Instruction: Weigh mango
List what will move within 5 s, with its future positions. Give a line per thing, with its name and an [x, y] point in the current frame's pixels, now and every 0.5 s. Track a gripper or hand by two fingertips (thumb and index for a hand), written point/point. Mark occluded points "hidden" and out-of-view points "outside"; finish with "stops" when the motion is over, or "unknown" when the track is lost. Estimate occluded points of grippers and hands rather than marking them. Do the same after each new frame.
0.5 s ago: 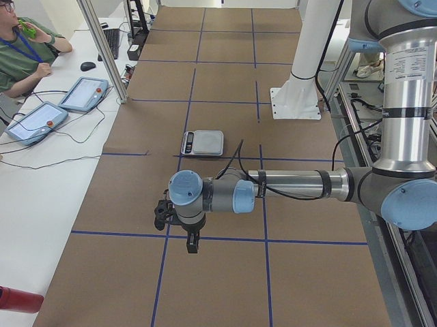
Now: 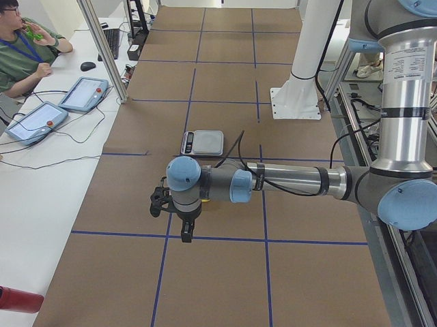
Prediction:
yellow mango: [201, 195] [201, 195] [201, 195] [201, 195] [201, 194] [201, 192] [199, 171] [194, 146] [200, 137] stops
green-handled reacher stick: [29, 31] [30, 27] [32, 24] [34, 20] [27, 23] [20, 26] [18, 23] [13, 21] [12, 25] [14, 28] [20, 26]
robot gripper: [186, 242]/[187, 236] [188, 227]/[190, 221] [191, 213]/[192, 207] [194, 199]/[195, 193] [197, 199]/[198, 191] [200, 199]/[201, 190] [198, 178]/[198, 169] [193, 154]/[193, 145] [199, 144]/[200, 135] [203, 141]/[203, 133] [193, 143]/[194, 135]
human hand on the right: [30, 39]/[25, 22] [35, 32]/[32, 18] [39, 26]/[39, 14] [44, 19]/[46, 10] [38, 27]/[38, 20] [32, 35]/[29, 29] [32, 32]/[27, 28] [29, 32]/[23, 28] [29, 37]/[24, 34] [30, 37]/[25, 33] [33, 33]/[29, 26]

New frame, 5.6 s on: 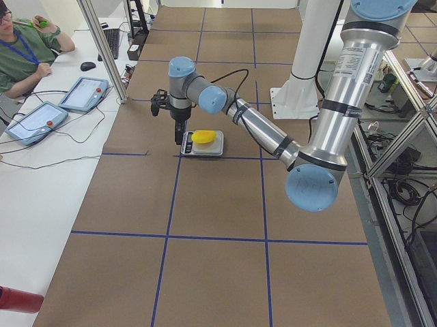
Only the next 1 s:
robot gripper: [178, 144]/[180, 138] [178, 190]/[181, 183] [178, 236]/[182, 228]

